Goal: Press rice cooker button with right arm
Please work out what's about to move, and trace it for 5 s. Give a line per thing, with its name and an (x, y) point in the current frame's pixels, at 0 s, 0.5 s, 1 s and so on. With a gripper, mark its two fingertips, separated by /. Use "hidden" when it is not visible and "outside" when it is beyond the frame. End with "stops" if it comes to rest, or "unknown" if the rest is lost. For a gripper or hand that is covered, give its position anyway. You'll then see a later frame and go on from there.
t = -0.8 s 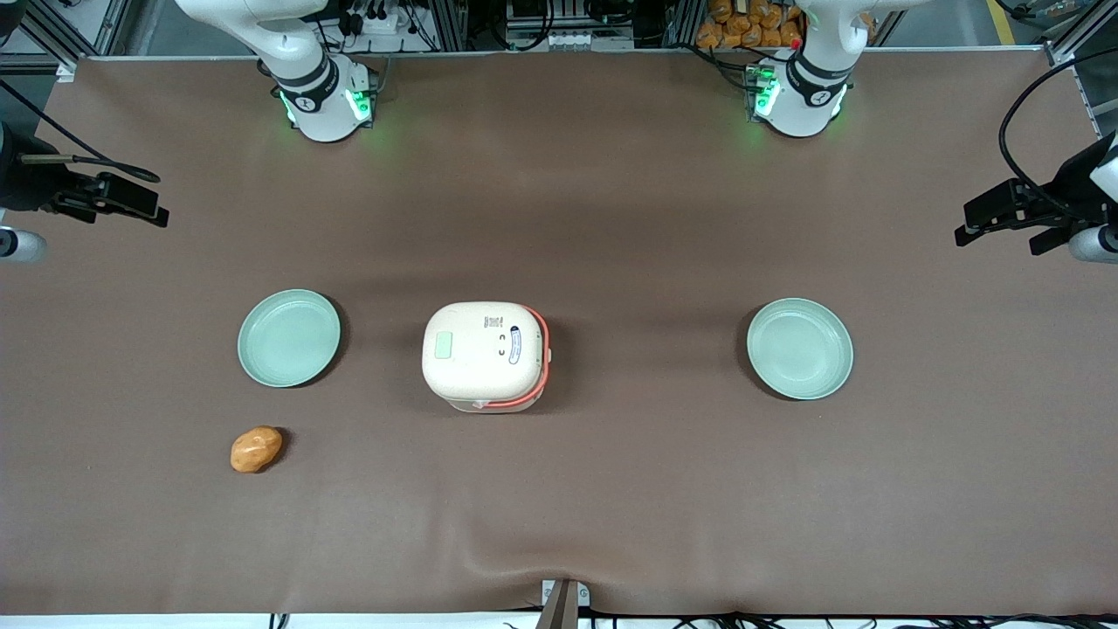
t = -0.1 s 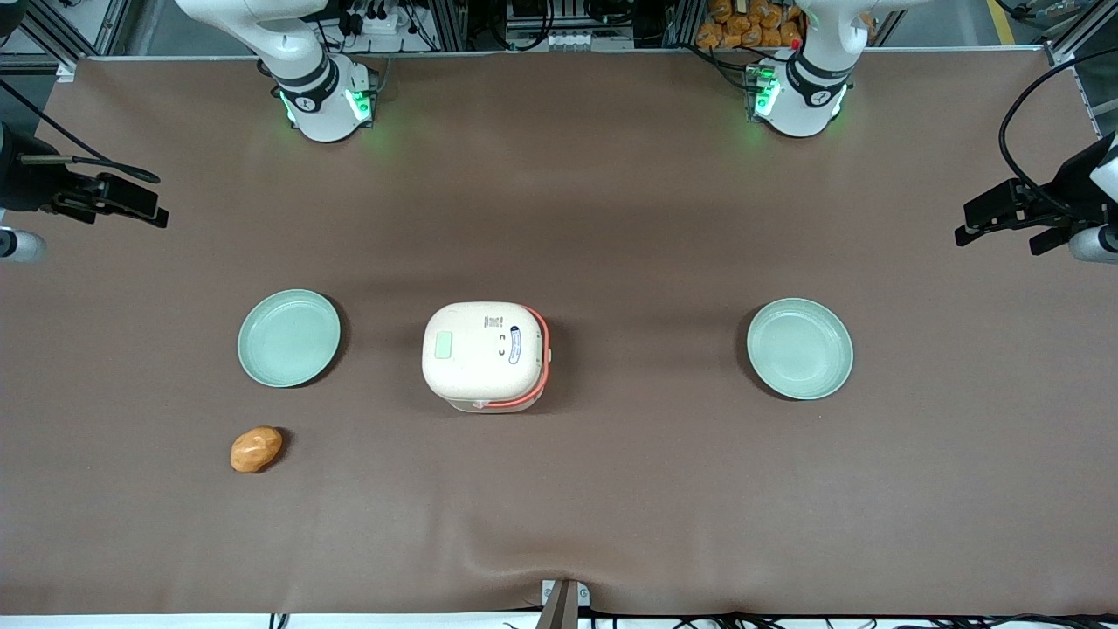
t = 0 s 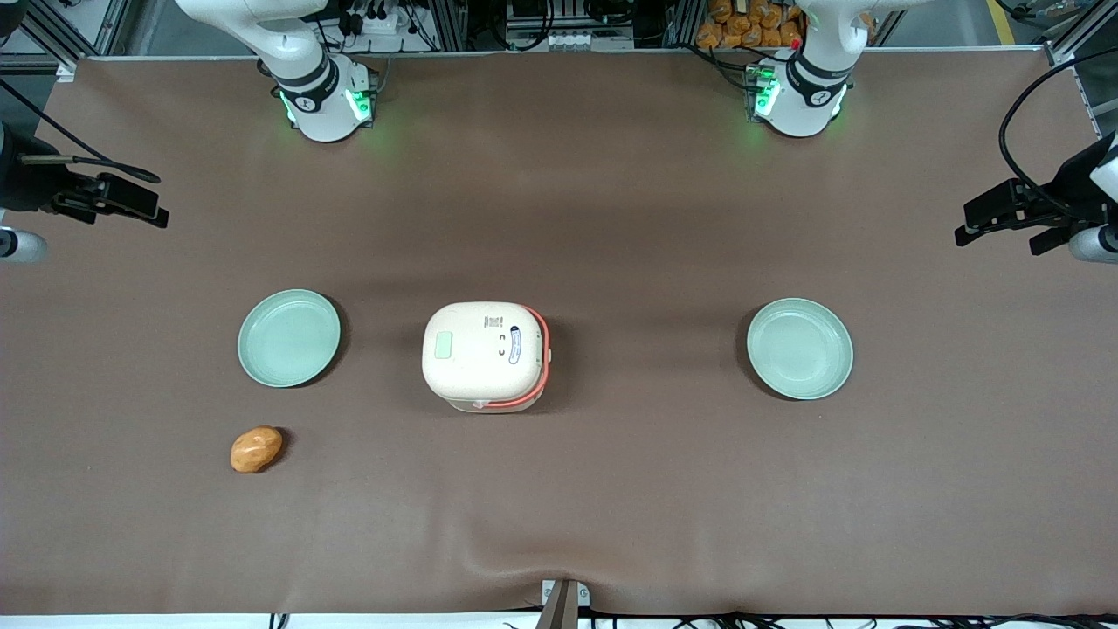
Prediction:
gripper: (100, 218)/(166, 221) (95, 219)/(162, 223) (140, 223)/(208, 222) (276, 260)/(312, 254) (392, 297)/(401, 296) (423, 338)/(431, 338) (432, 350)/(439, 350) stops

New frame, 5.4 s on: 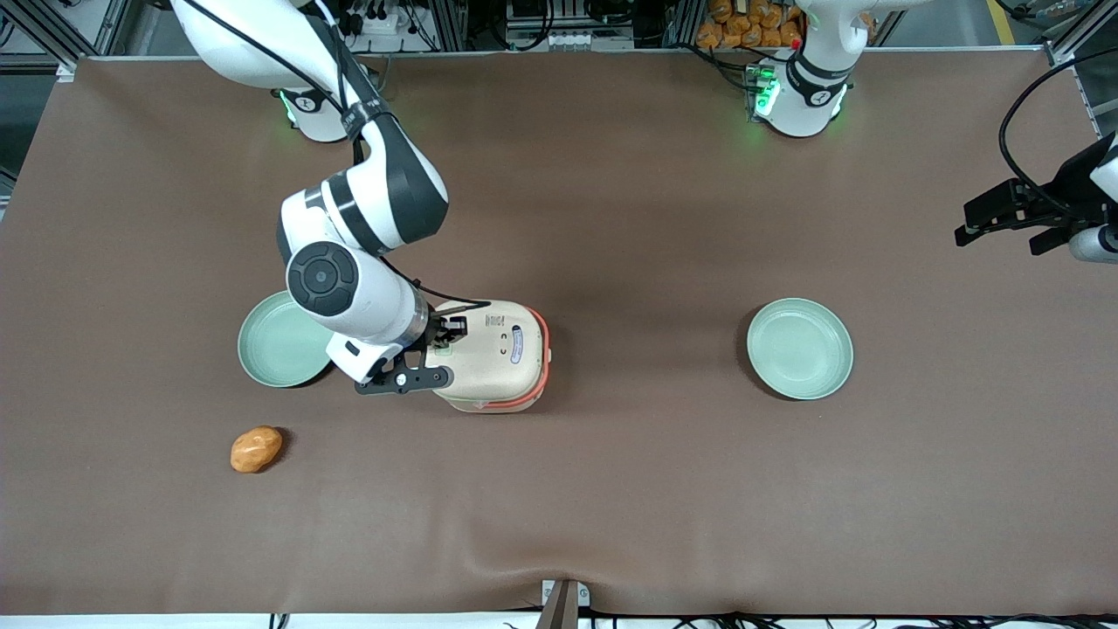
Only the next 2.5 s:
gripper: (440, 341)/(447, 341) (431, 322)/(441, 320) (351, 292)/(398, 286) (224, 266)/(292, 257) (97, 234)/(169, 228) (78, 227)/(148, 221)

